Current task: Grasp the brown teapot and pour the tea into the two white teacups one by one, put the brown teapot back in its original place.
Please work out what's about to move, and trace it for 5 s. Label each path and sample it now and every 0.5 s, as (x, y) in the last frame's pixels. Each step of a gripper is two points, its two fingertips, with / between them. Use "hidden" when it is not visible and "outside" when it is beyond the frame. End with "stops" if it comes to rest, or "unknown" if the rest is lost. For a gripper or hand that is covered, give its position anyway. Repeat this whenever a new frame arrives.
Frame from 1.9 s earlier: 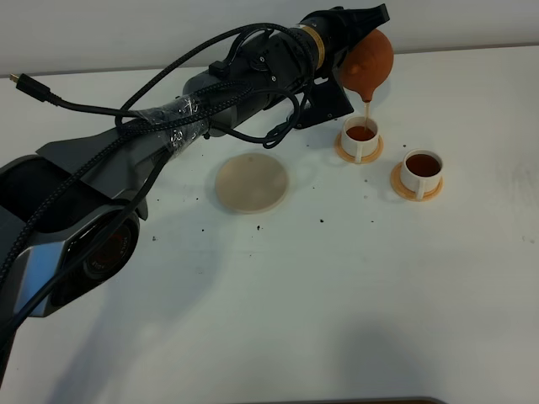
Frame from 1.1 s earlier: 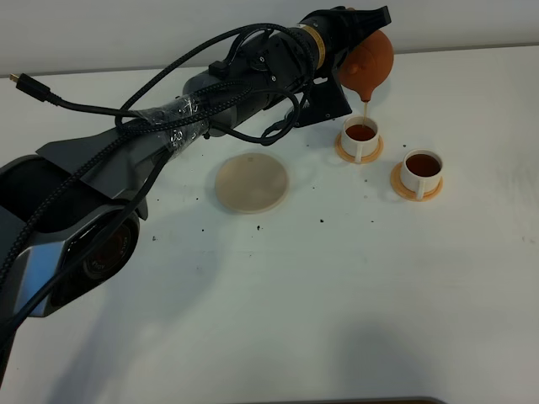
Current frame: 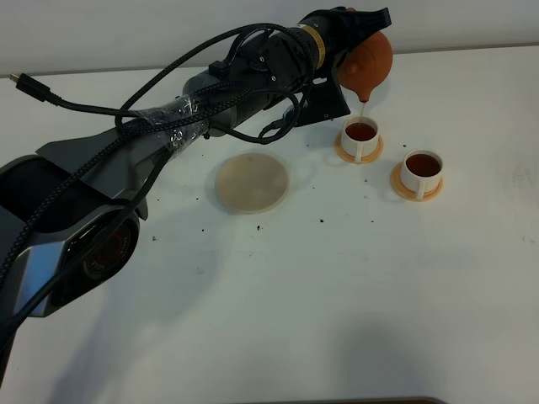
brown teapot: (364, 62) (336, 73) (308, 84) (280, 95) (306, 139) (308, 169) (290, 132) (256, 168) (243, 171) (240, 169) (243, 174)
black robot gripper: (351, 23)/(363, 25) (318, 46)/(329, 50) (285, 70)/(296, 74) (252, 93)/(262, 98) (261, 153)/(269, 161) (270, 183)/(278, 192) (255, 157)/(267, 162) (226, 190)/(240, 195) (214, 195)/(227, 200) (212, 196)/(225, 200) (214, 201)/(227, 205)

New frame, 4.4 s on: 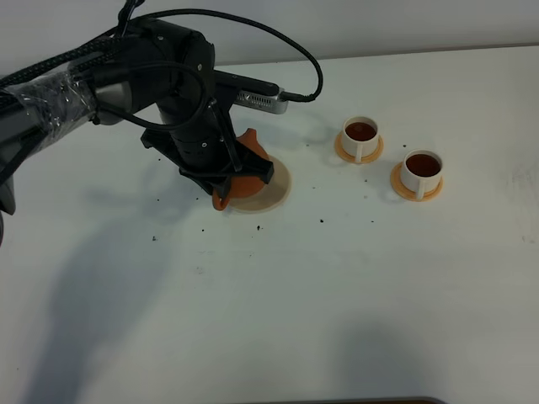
black robot gripper: (211, 195)/(224, 199) (214, 200)/(227, 204) (216, 203)/(230, 207) (217, 196)/(238, 201) (174, 188)/(206, 199) outside outside outside outside outside outside

